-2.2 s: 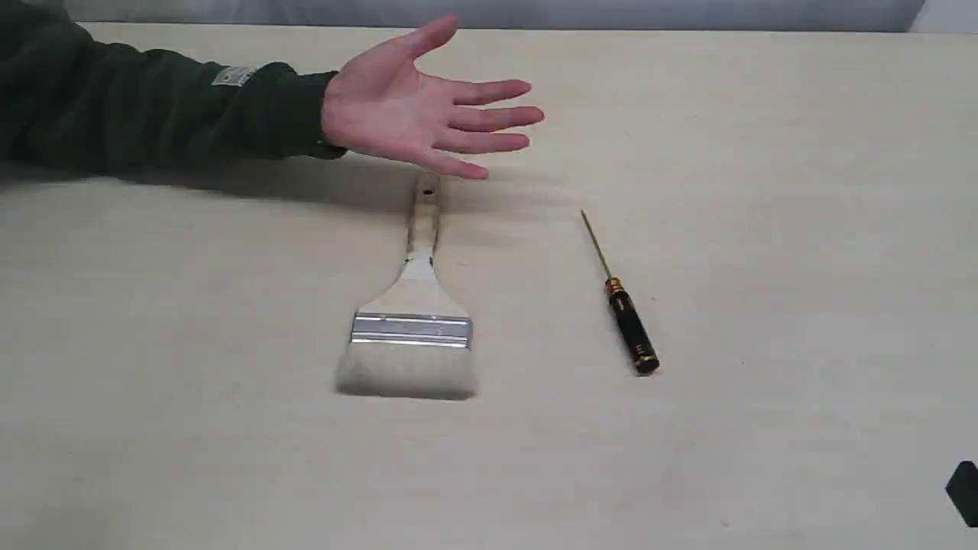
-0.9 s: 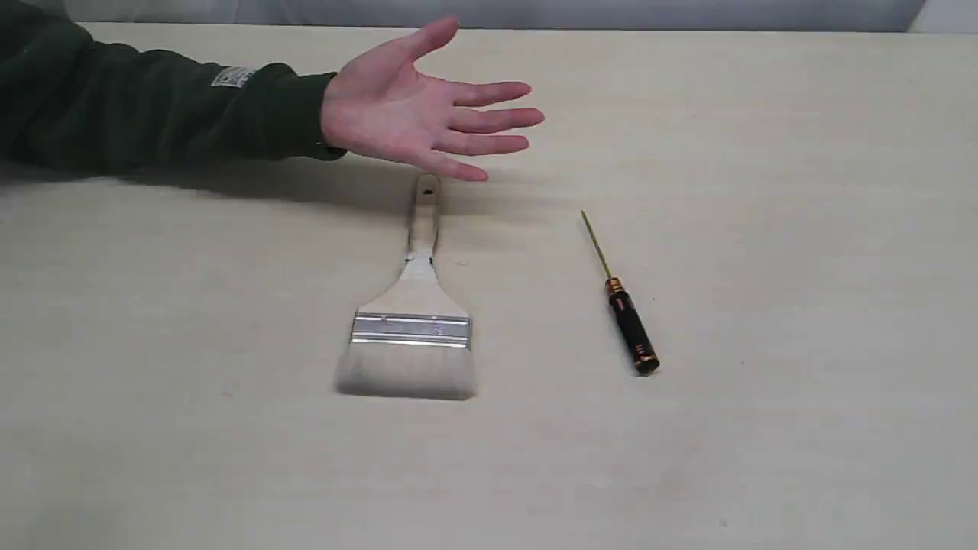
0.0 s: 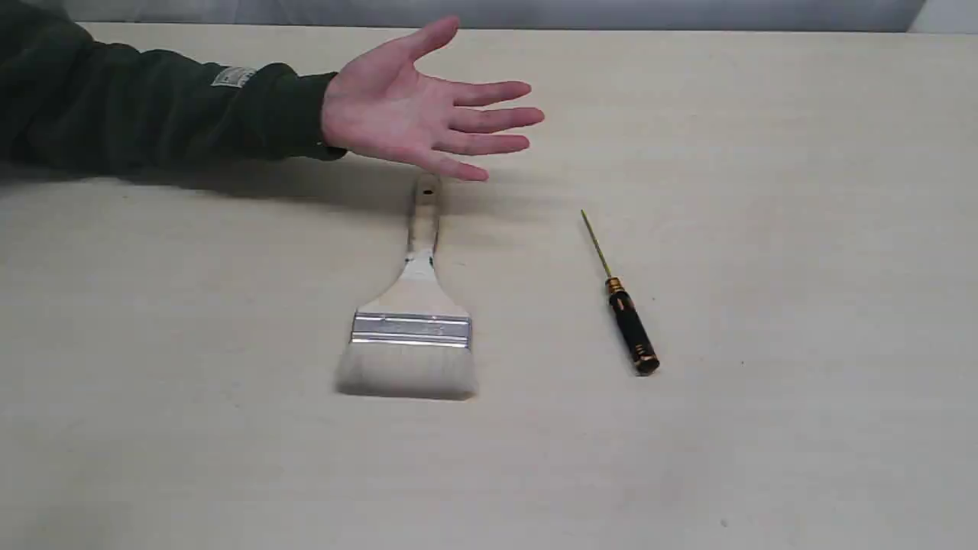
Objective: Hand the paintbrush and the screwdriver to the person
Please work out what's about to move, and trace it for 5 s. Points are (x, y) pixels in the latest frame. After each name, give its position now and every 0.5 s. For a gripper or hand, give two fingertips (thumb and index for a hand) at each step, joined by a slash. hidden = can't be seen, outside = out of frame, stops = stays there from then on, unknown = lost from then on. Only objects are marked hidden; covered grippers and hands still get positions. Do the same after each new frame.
black and gold screwdriver: (619, 295) (619, 295) (619, 295) (619, 295) (619, 295) (620, 295) (622, 284) (631, 251) (639, 141) (565, 63) (485, 18)
person's hand: (457, 21)/(530, 89) (456, 13)/(530, 76) (455, 3)/(532, 61) (454, 0)/(531, 51) (453, 1)/(530, 54) (452, 4)/(529, 60) (454, 6)/(531, 62) (454, 8)/(532, 63) (454, 14)/(532, 72) stops
robot's right gripper: outside outside (742, 8)/(749, 8) (630, 164)/(681, 165) (582, 265)/(634, 255) (591, 314)/(640, 303) (616, 319)/(637, 313) (622, 270)/(645, 263) (636, 182)/(661, 176) (532, 28)/(558, 23) (468, 38)/(490, 34)

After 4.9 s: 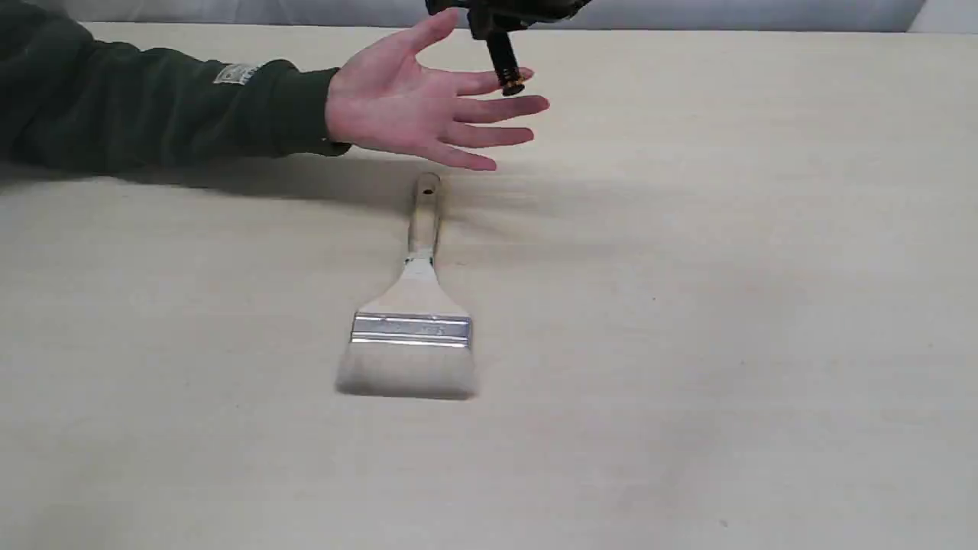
black and gold screwdriver: (491, 11) (463, 46) (458, 38) (455, 40) (455, 44) hidden hidden hidden hidden hidden hidden
person's hand: (454, 15)/(532, 73) (452, 21)/(533, 81) (452, 18)/(533, 75) (452, 17)/(514, 70) (419, 11)/(457, 46) (364, 0)/(397, 2) outside outside outside outside (455, 0)/(538, 44)
robot's right gripper: (475, 25)/(499, 20) (455, 82)/(476, 79) (438, 71)/(490, 63) (454, 20)/(514, 9) (514, 87)/(577, 72) (506, 231)/(568, 212) (450, 228)/(509, 215) (384, 240)/(442, 230) (391, 265)/(457, 254) (393, 282)/(461, 272) (378, 252)/(444, 247)

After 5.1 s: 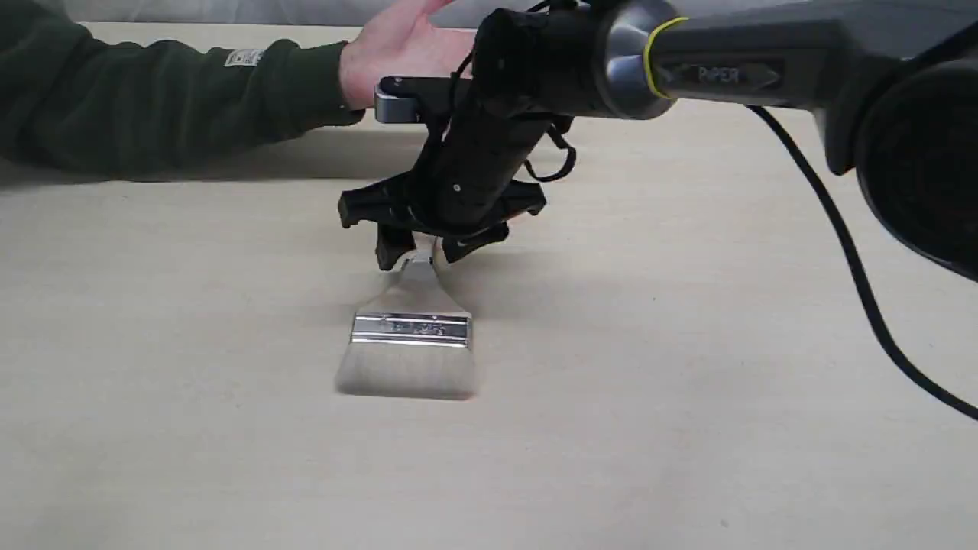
wide paintbrush with wooden handle: (413, 301) (420, 300) (455, 302) (468, 306) (471, 301) (474, 292) (476, 284) (470, 265) (449, 155) (448, 67) (454, 73)
person's hand: (455, 0)/(538, 44) (464, 0)/(540, 55) (464, 6)/(541, 68) (463, 8)/(540, 73) (463, 9)/(539, 75) (462, 11)/(539, 76) (462, 13)/(539, 78) (462, 16)/(541, 80) (463, 18)/(541, 81) stops
robot's right gripper: (381, 262)/(446, 257) (400, 273)/(455, 265) (415, 285)/(458, 267) (425, 297)/(466, 275) (434, 296)/(471, 271) (459, 303)/(491, 278) (436, 277)/(469, 253) (437, 260)/(472, 236) (418, 118)/(457, 96) (412, 36)/(450, 20) (420, 54)/(459, 38)

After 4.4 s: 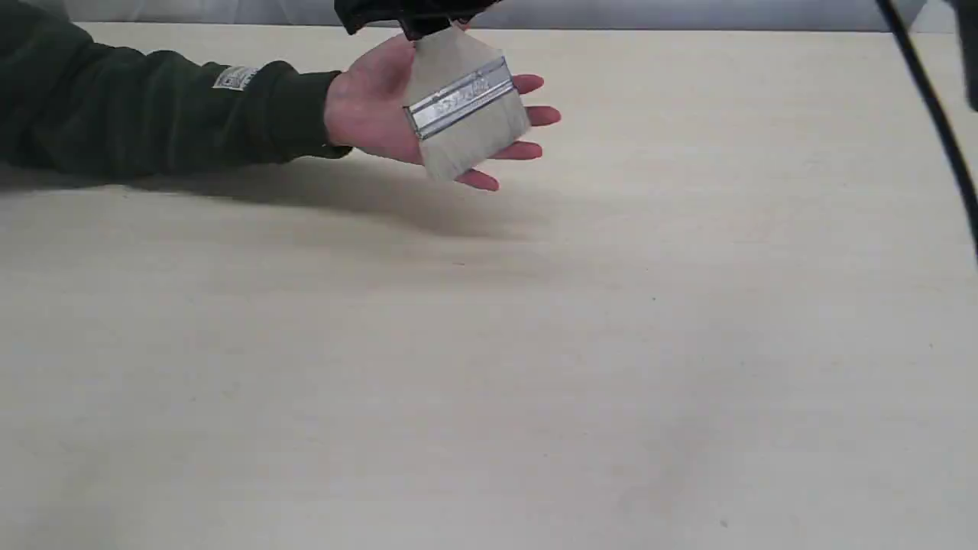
wide paintbrush with wooden handle: (446, 66) (453, 72) (445, 71) (381, 44) (239, 47) (9, 130) hidden hidden hidden hidden hidden
person's hand: (465, 20)/(542, 81) (467, 19)/(546, 85) (464, 16)/(537, 81) (436, 5)/(476, 43) (328, 10)/(295, 33) (110, 49)/(43, 141) outside outside outside outside outside
robot's right gripper: (406, 27)/(446, 10) (423, 56)/(459, 41) outside (474, 4)/outside (595, 58)/(626, 48) (747, 201)/(754, 198) (846, 252)/(852, 248) outside (957, 291)/(964, 284) (895, 344)/(901, 339) (894, 345)/(900, 339)

